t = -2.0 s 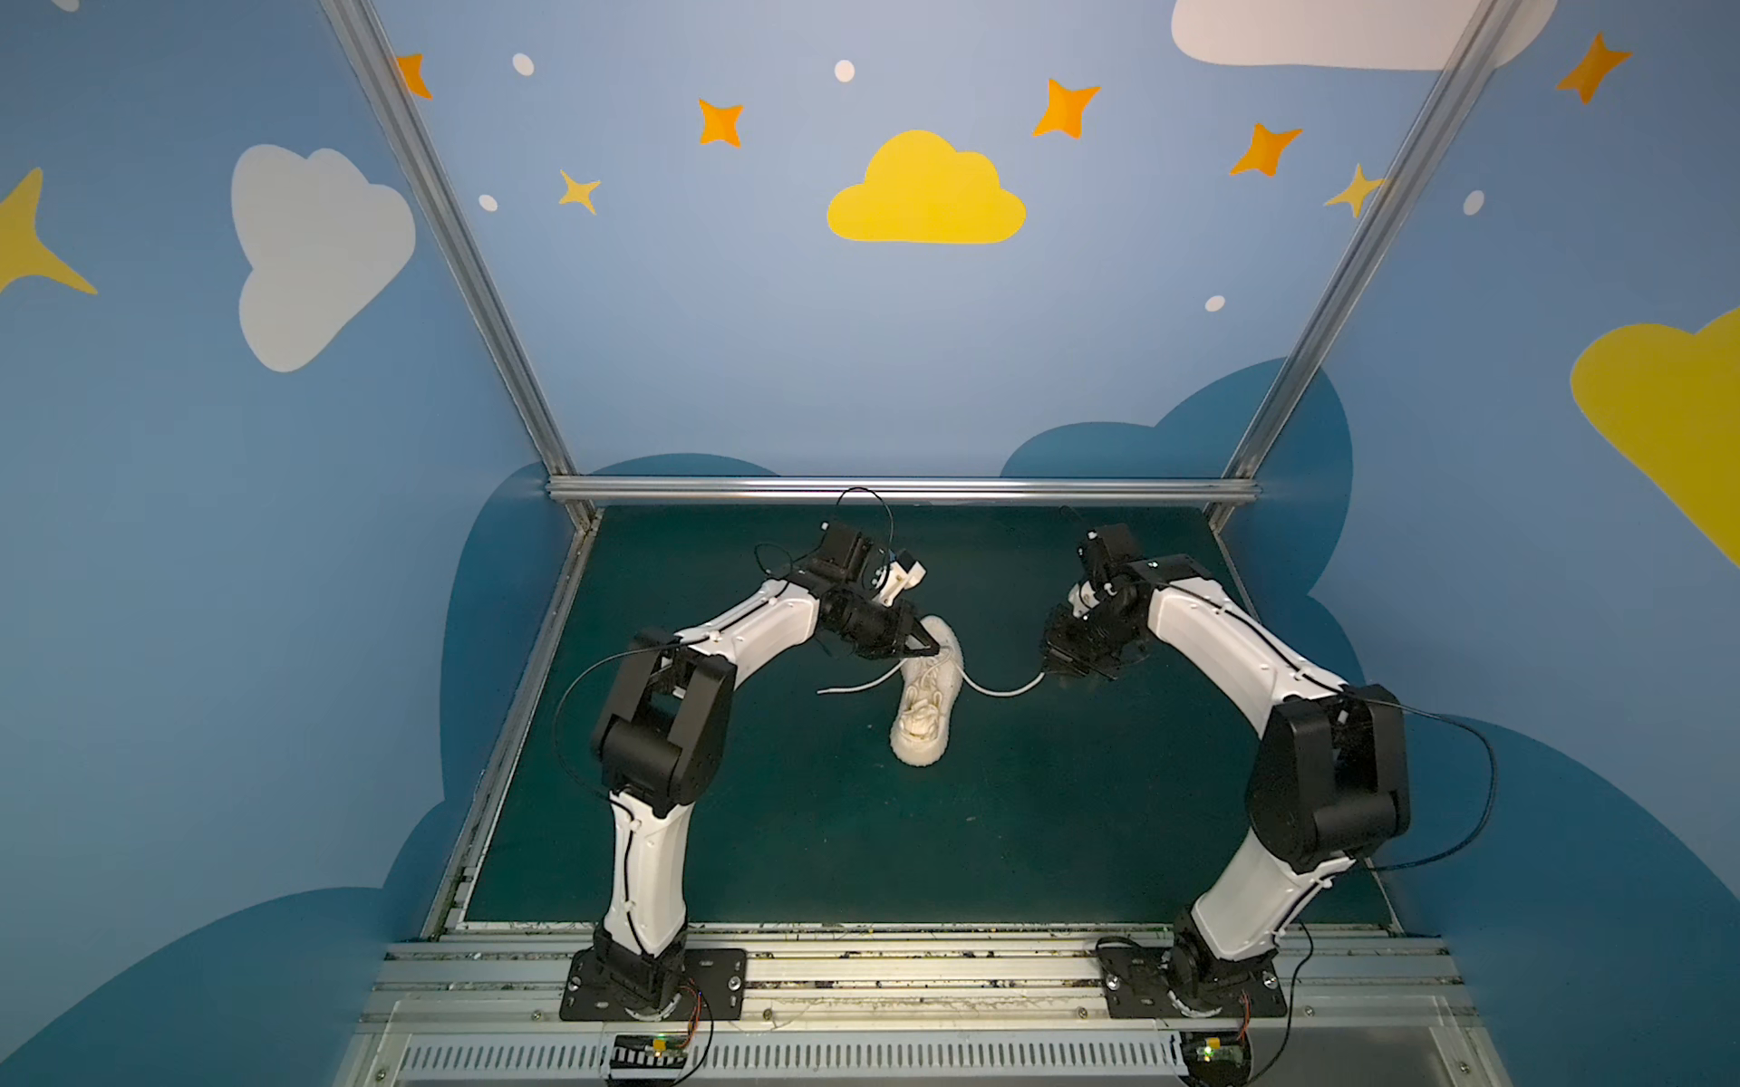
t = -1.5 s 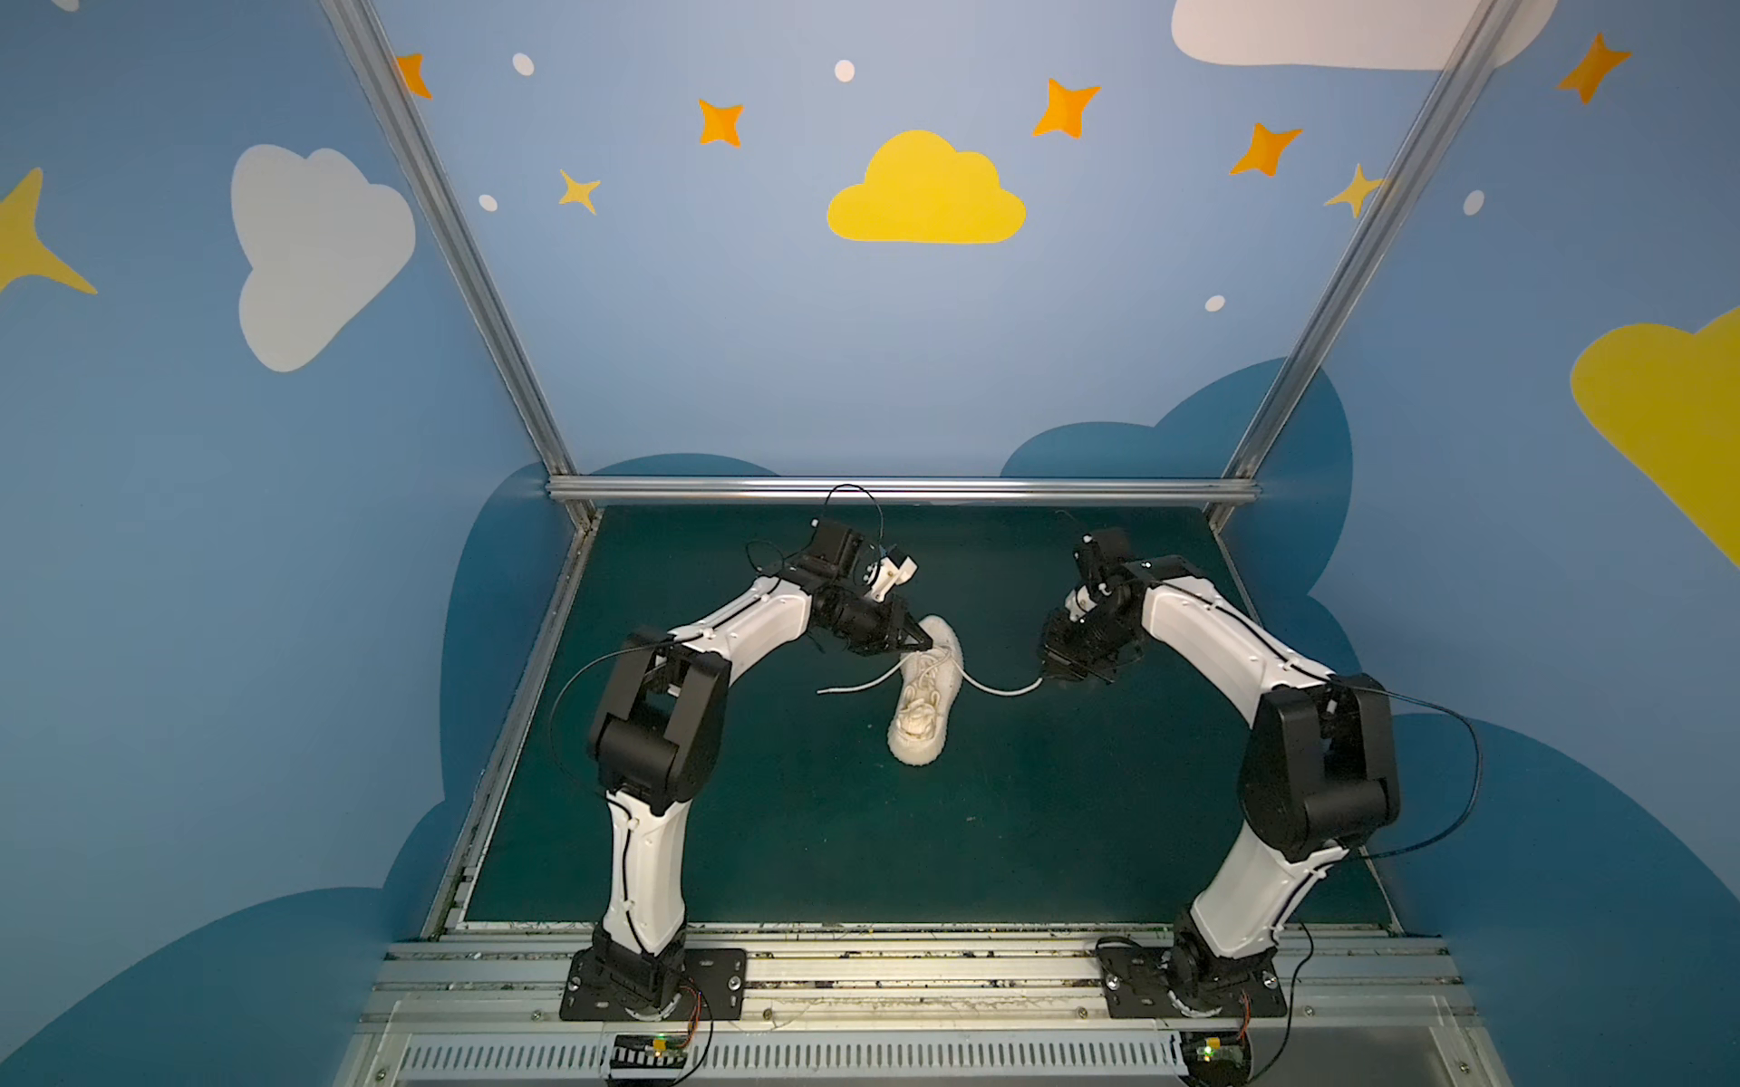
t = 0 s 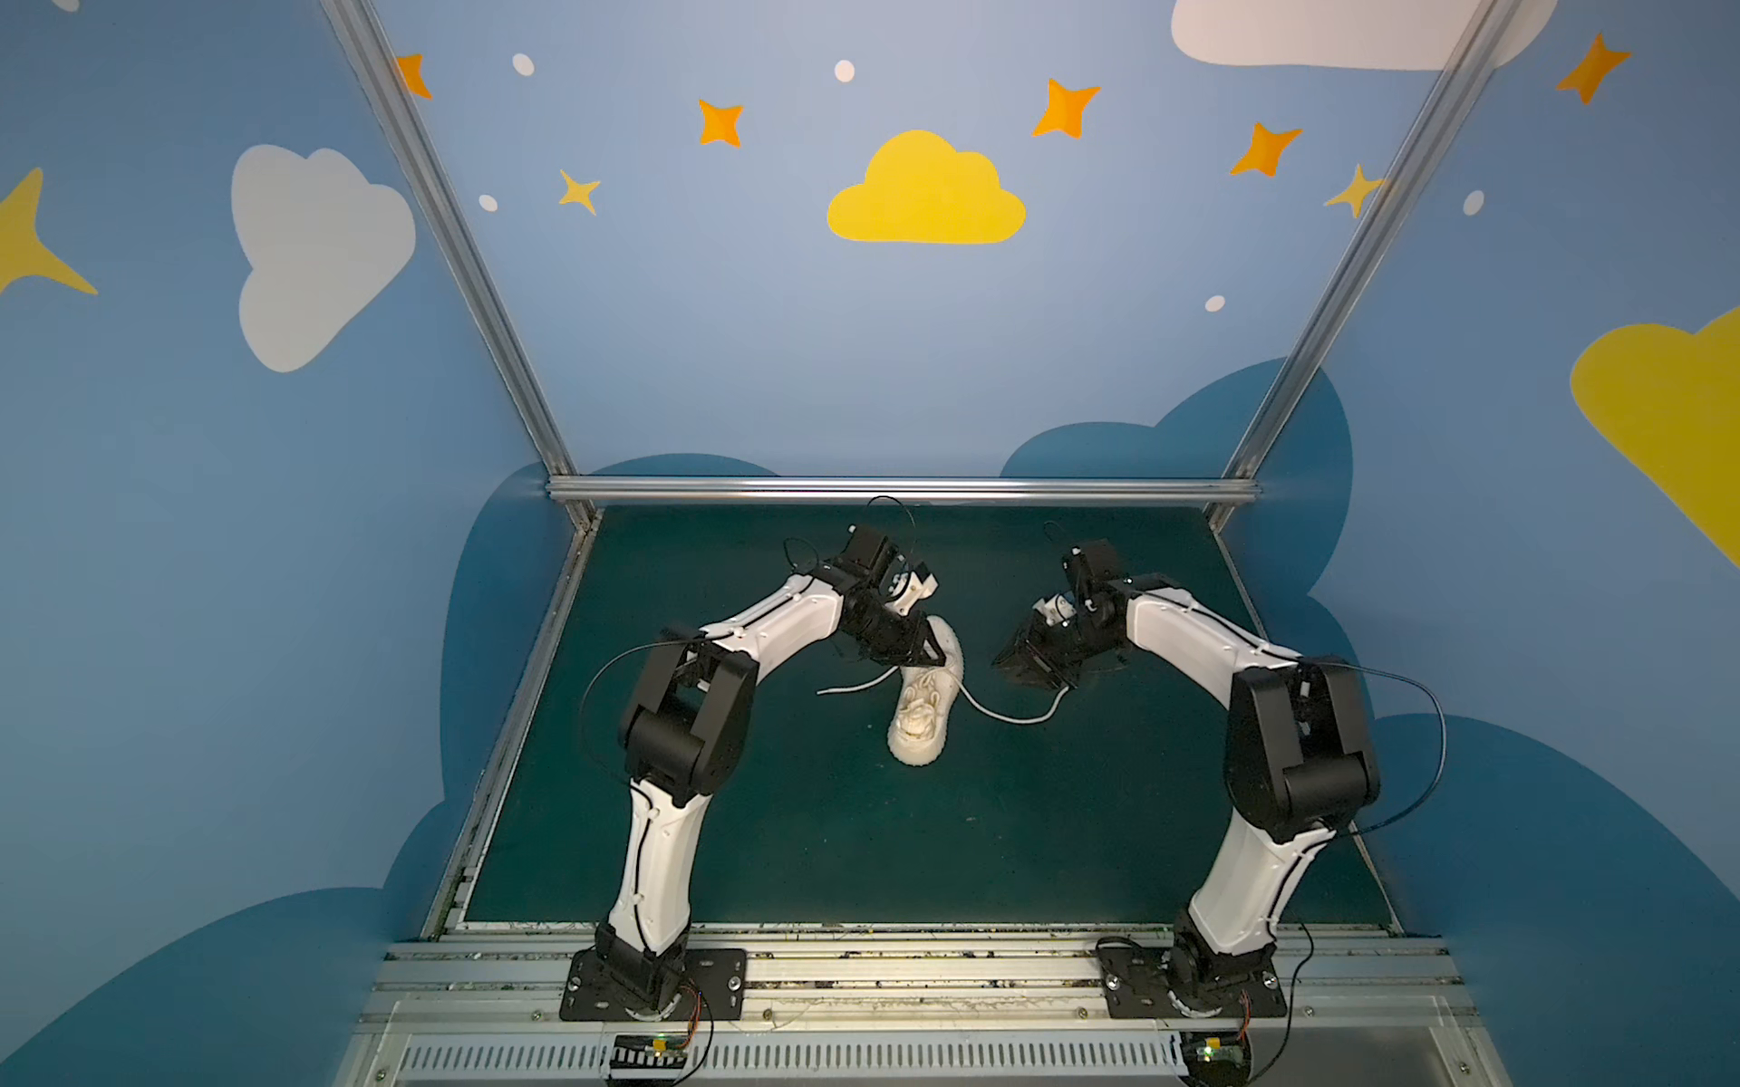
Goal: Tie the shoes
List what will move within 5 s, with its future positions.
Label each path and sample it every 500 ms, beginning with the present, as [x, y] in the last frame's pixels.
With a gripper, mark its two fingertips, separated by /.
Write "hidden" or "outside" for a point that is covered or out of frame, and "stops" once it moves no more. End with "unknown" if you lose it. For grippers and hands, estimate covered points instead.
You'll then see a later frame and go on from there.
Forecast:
right gripper: [992, 663]/[1028, 688] [977, 658]/[1009, 682] [963, 653]/[990, 676] [947, 652]/[968, 669] [950, 655]/[959, 662] [965, 642]/[971, 649] [968, 647]/[973, 655] [961, 647]/[973, 662] [993, 654]/[1023, 677] [1021, 655]/[1061, 682] [1025, 659]/[1066, 686]

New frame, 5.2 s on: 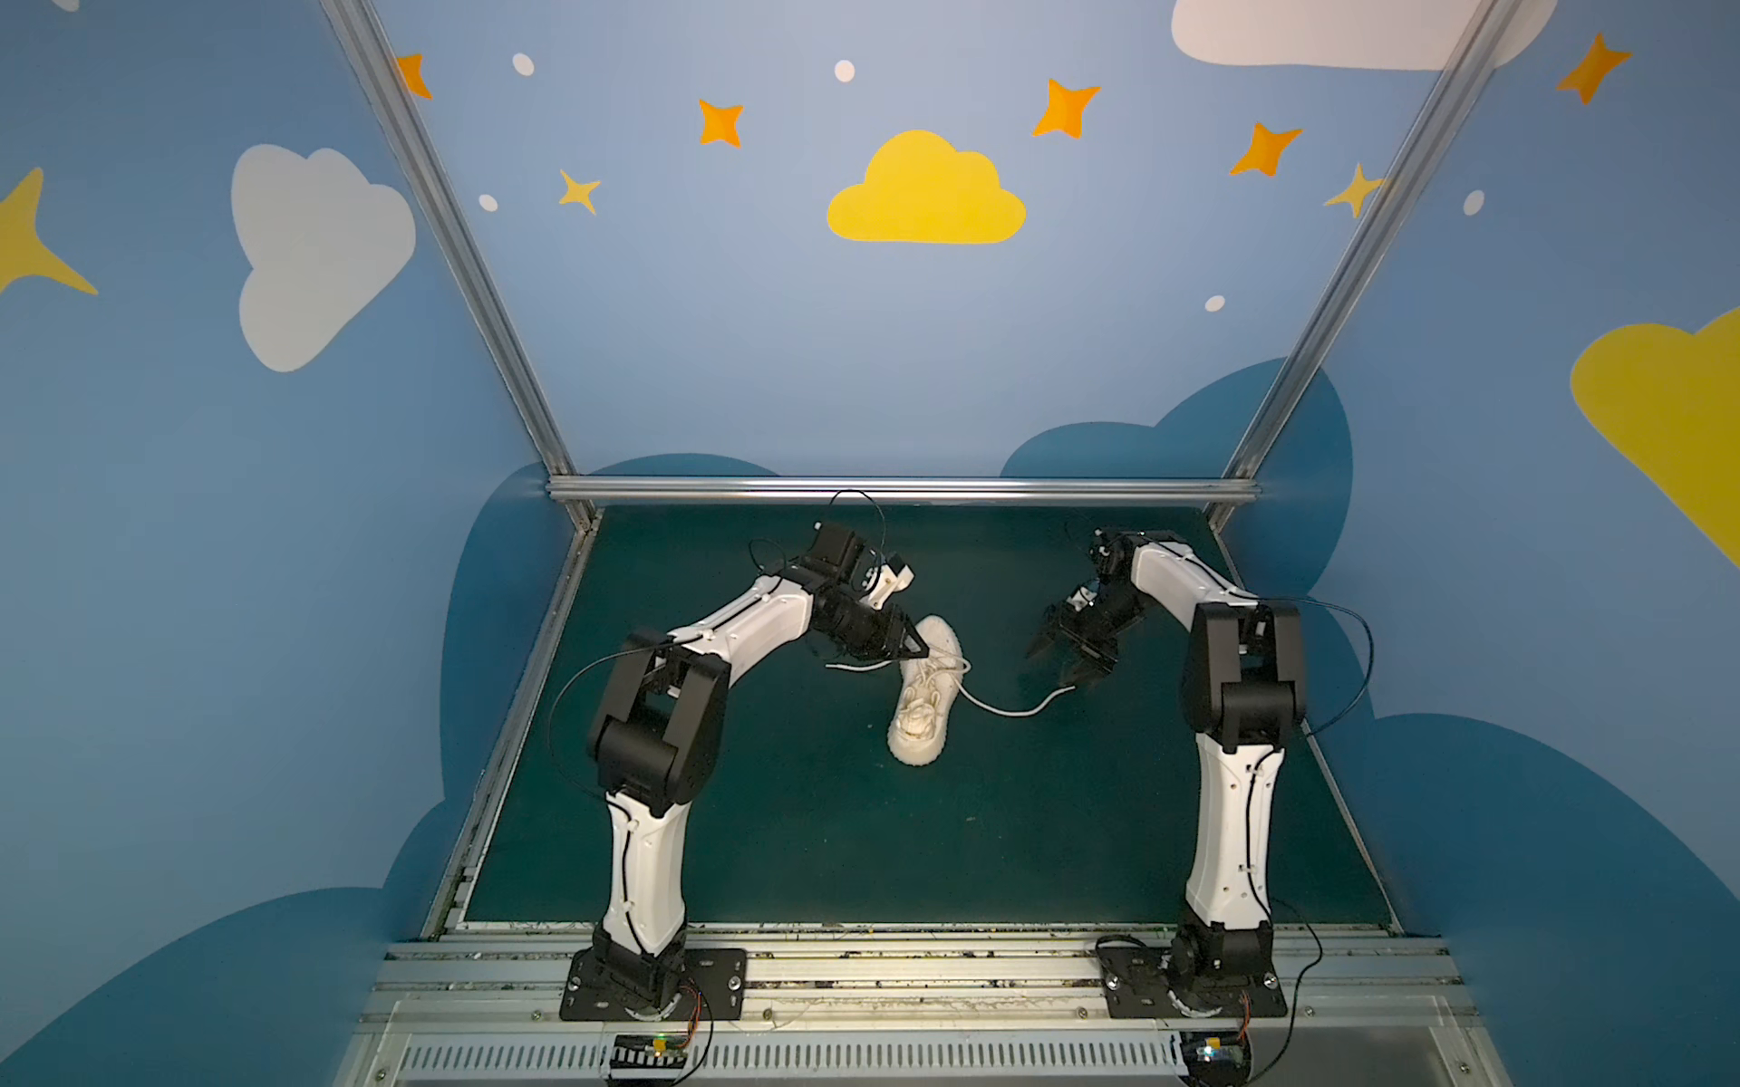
right gripper: [1025, 660]/[1066, 688] [1016, 704]/[1058, 732] [1007, 734]/[1054, 750] [1038, 724]/[1088, 723] [1049, 748]/[1089, 738] [1052, 762]/[1083, 752] [1050, 775]/[1075, 767] [1041, 764]/[1069, 755] [1044, 750]/[1074, 745] [1044, 773]/[1067, 769] [1049, 785]/[1063, 785]

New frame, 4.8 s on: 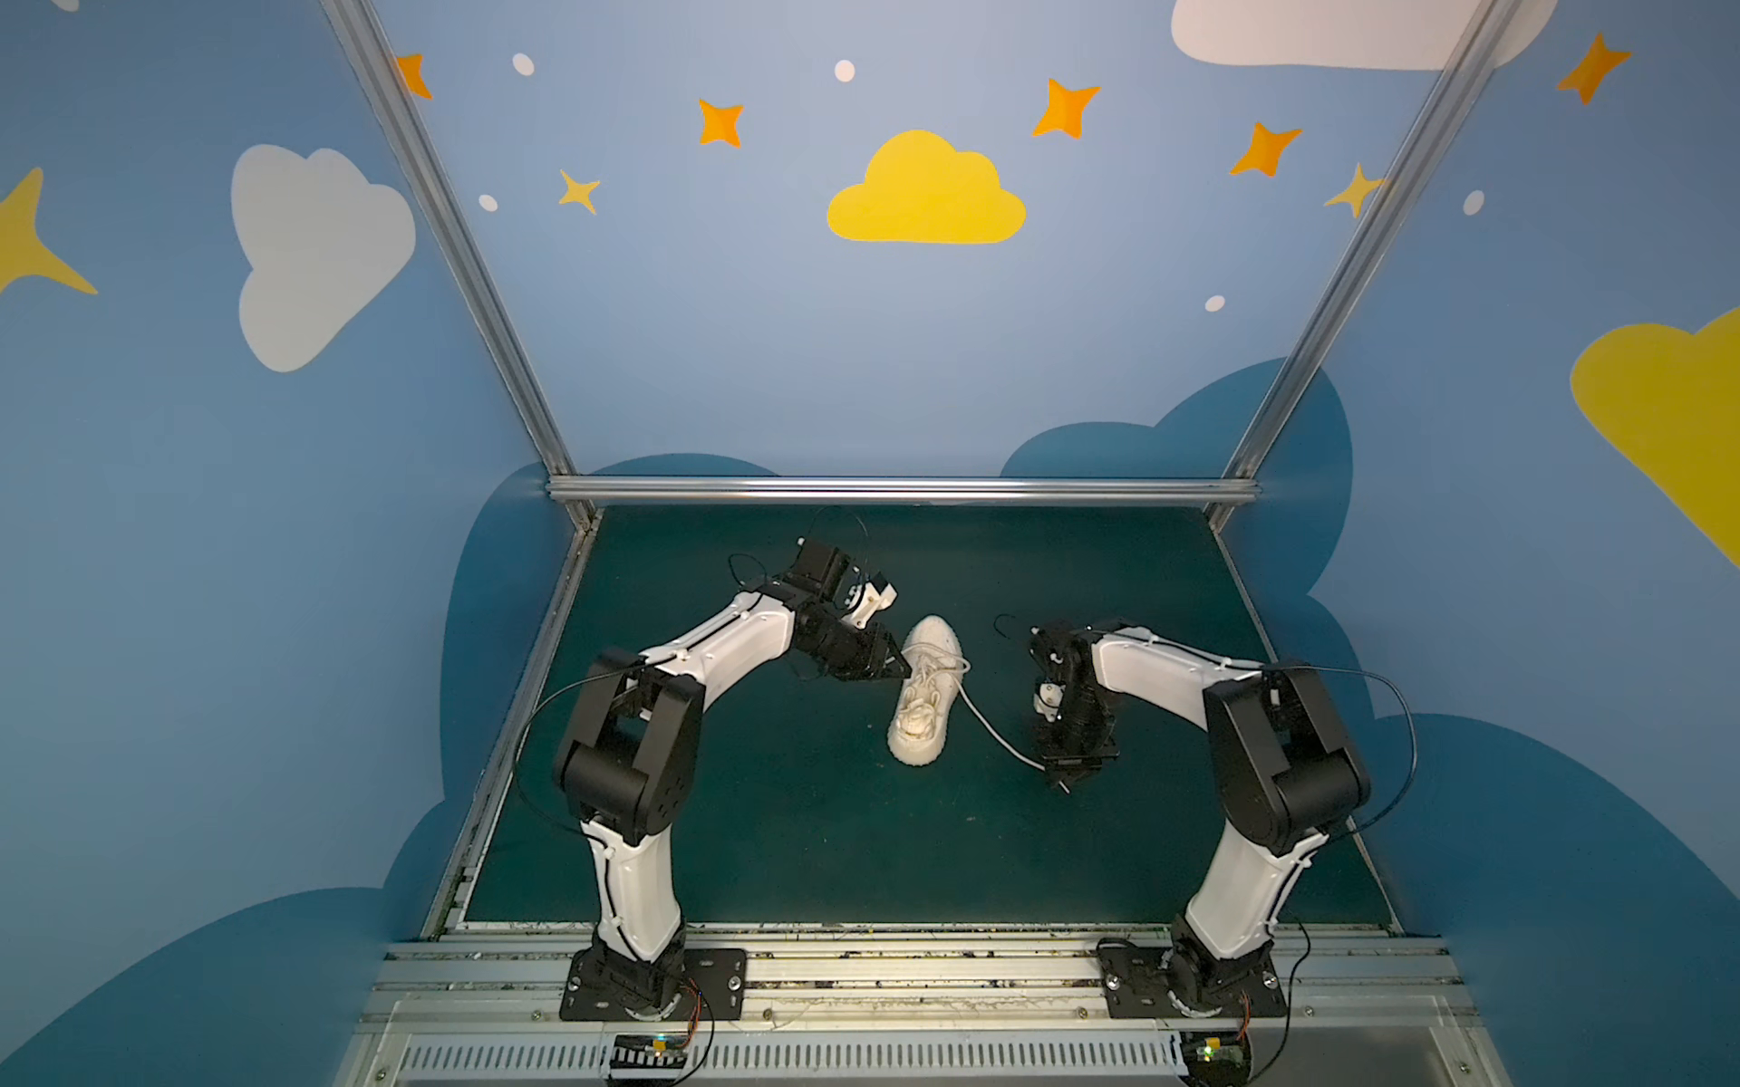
white shoelace: [949, 701] [947, 701] [938, 698] [927, 690] [924, 684] stops
right gripper: [1052, 785]/[1069, 785] [1045, 785]/[1055, 785] [1022, 766]/[1028, 769] [984, 731]/[990, 736] [971, 695]/[976, 700] [958, 663]/[964, 669] [953, 656]/[958, 661] [939, 659]/[944, 665] [935, 660]/[941, 666] [929, 659]/[934, 664] [913, 652]/[919, 658]

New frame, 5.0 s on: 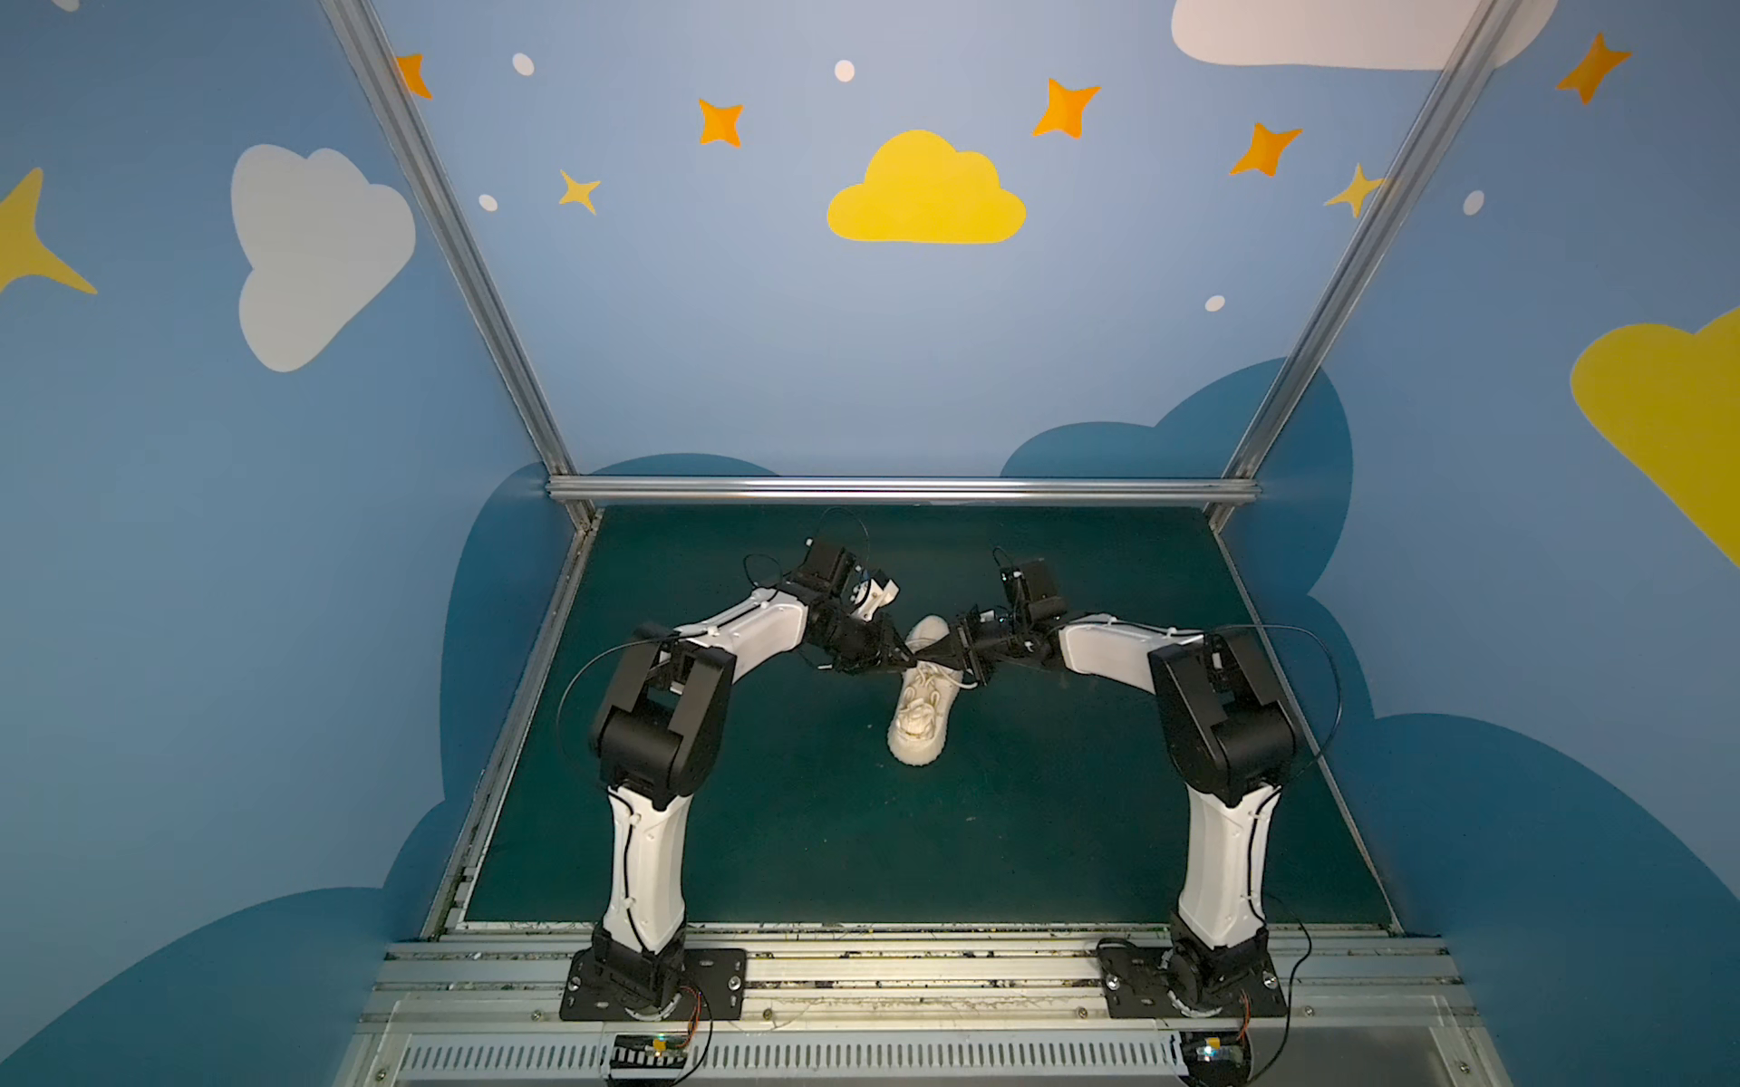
white shoelace: [919, 674] [919, 674] [916, 671] [916, 671] [916, 671] [916, 671] [916, 671] [914, 670] [902, 663] [890, 657] [882, 652]
left gripper: [919, 660]/[908, 671] [922, 660]/[905, 674] [897, 647]/[892, 655] [903, 648]/[895, 660] [906, 657]/[895, 670] [910, 663]/[897, 673] [908, 661]/[898, 671] [901, 660]/[896, 665] [867, 647]/[862, 651] [837, 632]/[832, 635] [836, 604]/[833, 610]
right gripper: [913, 652]/[919, 658] [913, 652]/[919, 658] [913, 658]/[919, 663] [911, 658]/[916, 664] [911, 660]/[916, 666] [911, 660]/[916, 666] [910, 659]/[916, 667] [912, 650]/[922, 666] [934, 626]/[947, 640] [950, 604]/[967, 619] [936, 621]/[957, 630]

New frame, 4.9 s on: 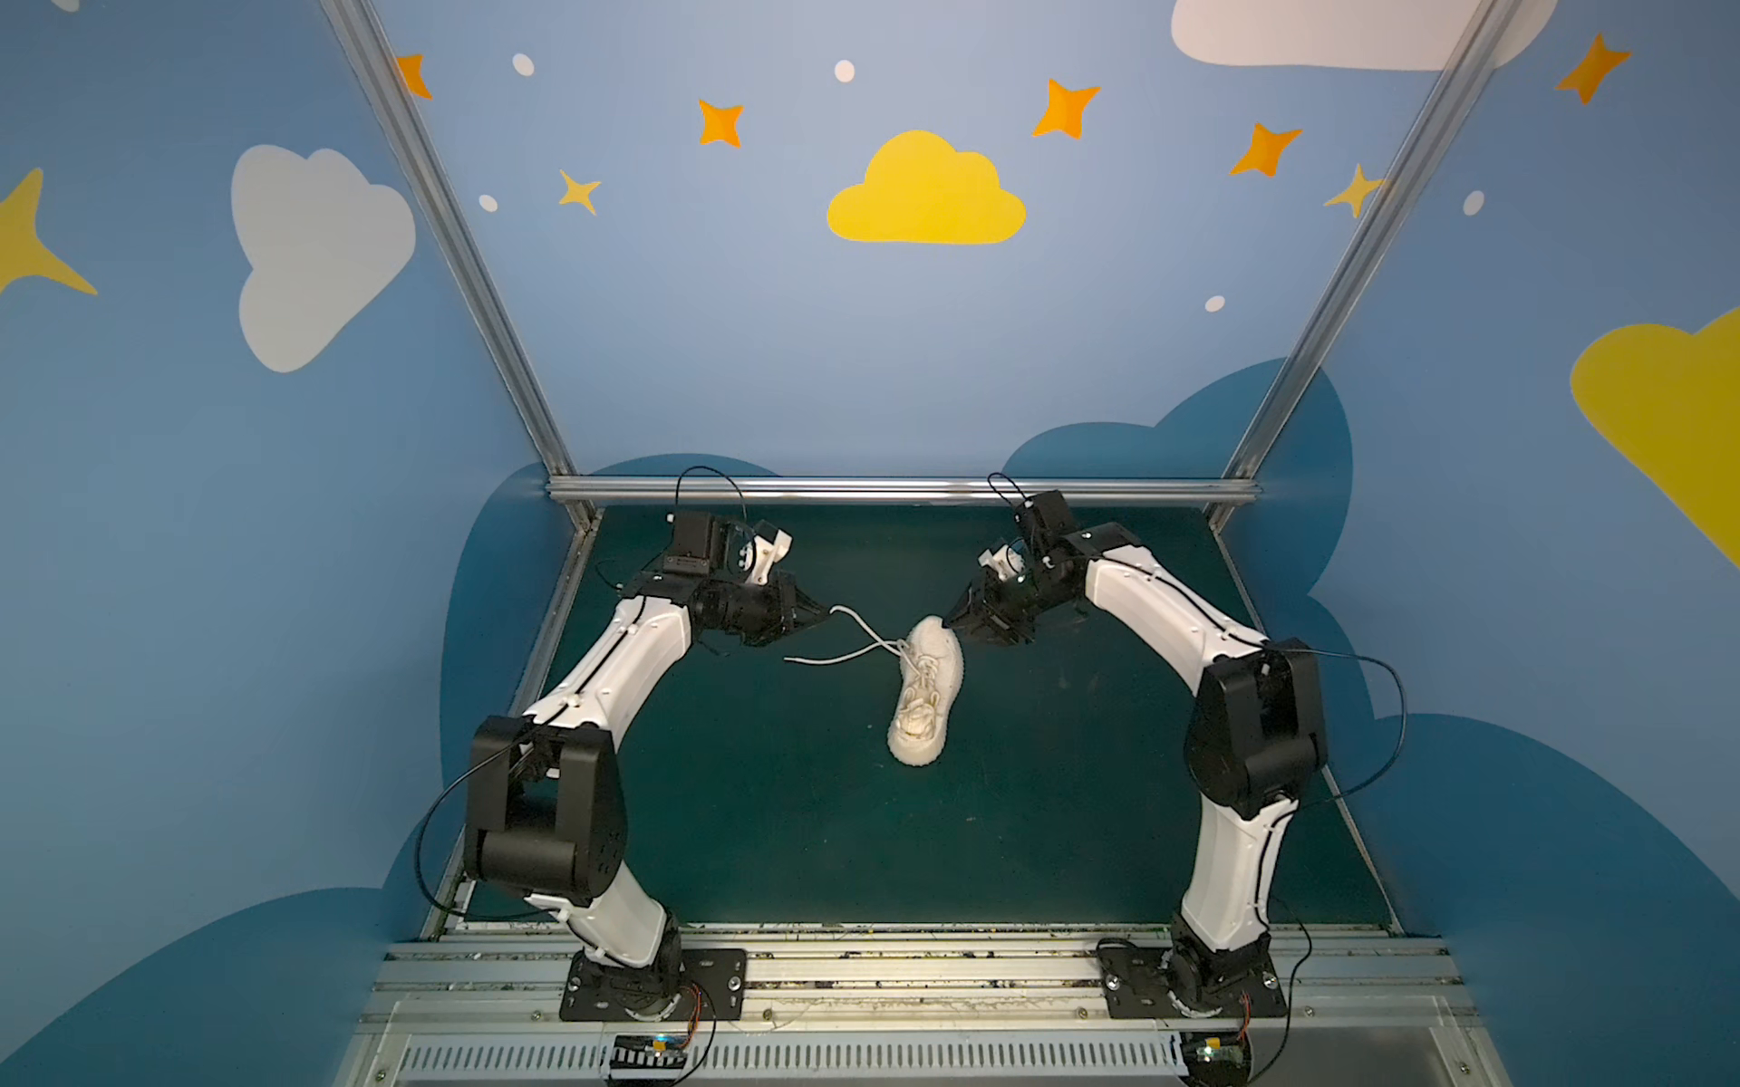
white shoelace: [881, 652] [889, 647] [893, 642] [893, 638] [894, 636] [891, 637] [889, 639] [889, 636] [902, 633] [914, 630] [924, 631]
left gripper: [832, 609]/[829, 614] [861, 575]/[858, 580] [875, 550]/[872, 555] [869, 539]/[866, 545] [866, 534]/[864, 539] [864, 536]/[861, 541] [862, 538]/[859, 543] [843, 554]/[840, 560] [840, 559]/[837, 565] stops
right gripper: [941, 625]/[962, 633] [907, 598]/[925, 613] [905, 579]/[921, 597] [919, 583]/[938, 601] [901, 600]/[921, 620] [903, 619]/[920, 636] [905, 639]/[919, 652] [905, 625]/[913, 633] [924, 614]/[931, 622] [942, 604]/[948, 610] [953, 598]/[958, 604]

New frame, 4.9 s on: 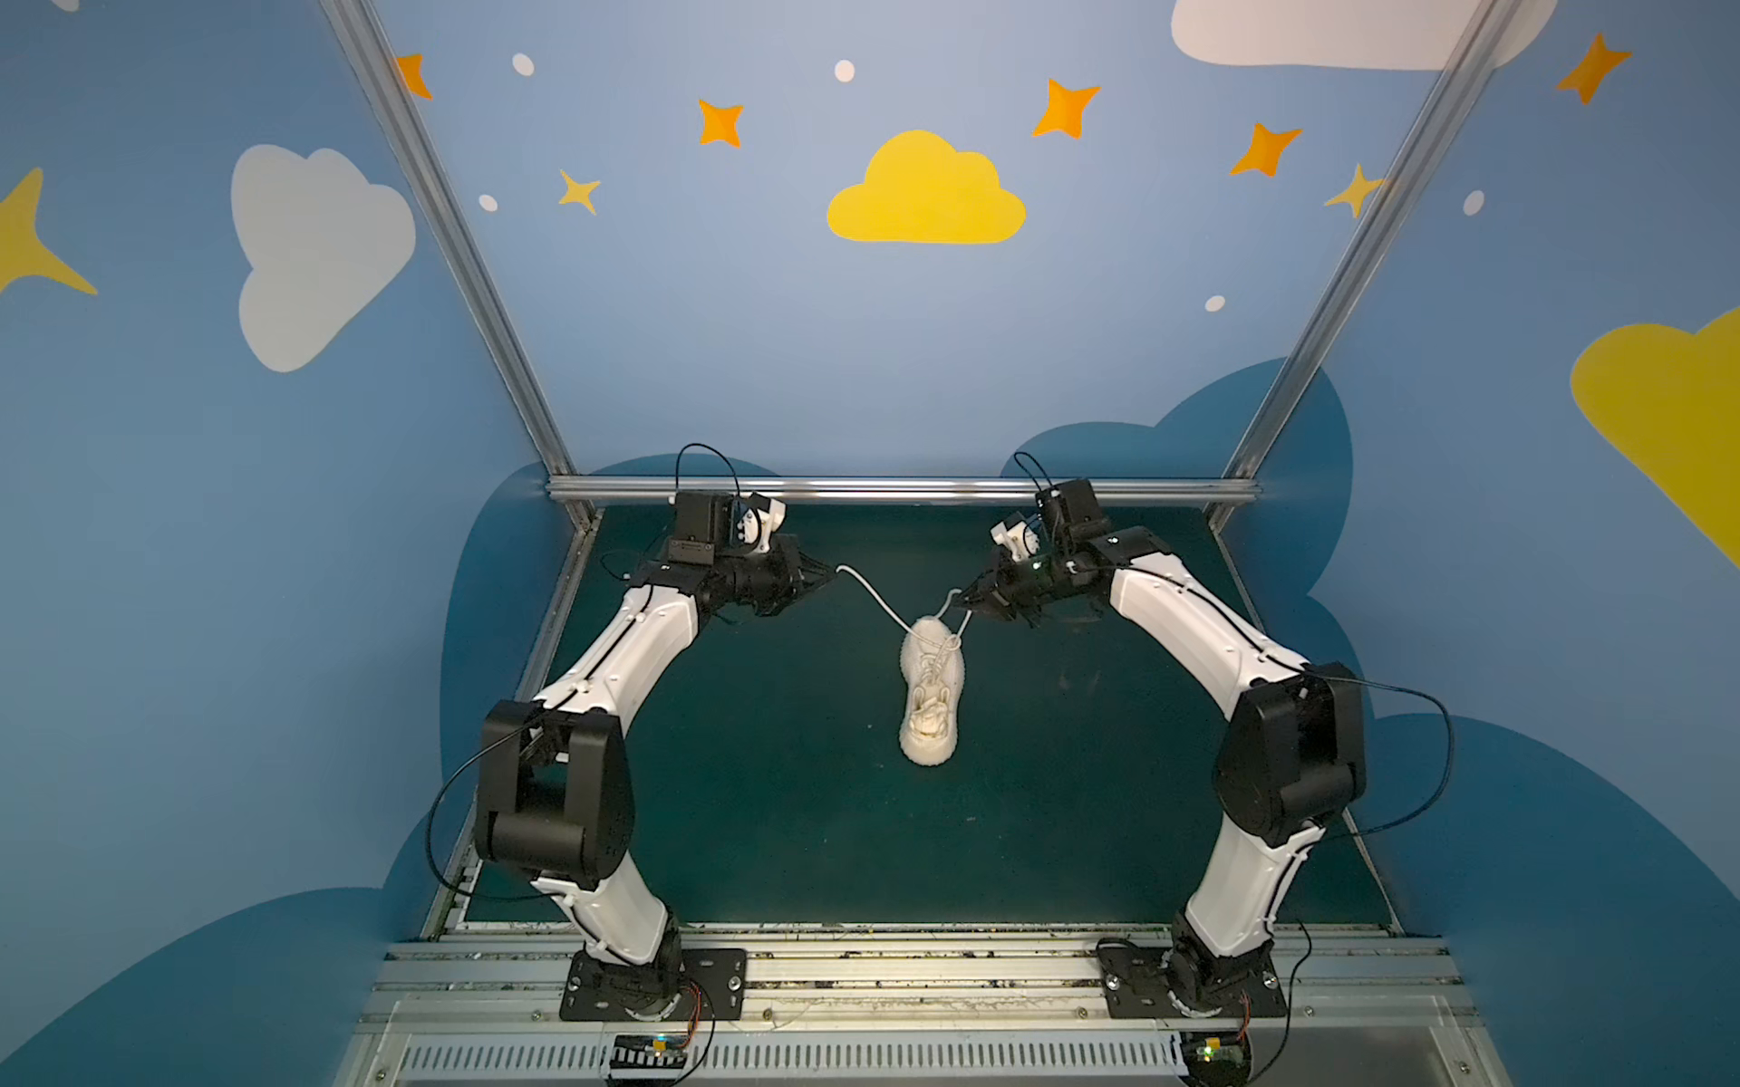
white shoe: [930, 690] [921, 703] [912, 715] [906, 723] stops
white shoelace: [924, 628] [923, 644] [922, 659] [922, 675] [922, 689] stops
left gripper: [835, 568]/[832, 573] [871, 571]/[868, 577] [907, 575]/[904, 580] [907, 578]/[895, 590] [882, 582]/[855, 603] [865, 597]/[828, 626] [878, 663]/[847, 684] [872, 688]/[840, 698] stops
right gripper: [957, 595]/[962, 601] [937, 609]/[942, 615] [916, 622]/[922, 630] [916, 628]/[924, 637] [928, 630]/[941, 638] [937, 636]/[955, 646] [933, 663]/[961, 683] stops

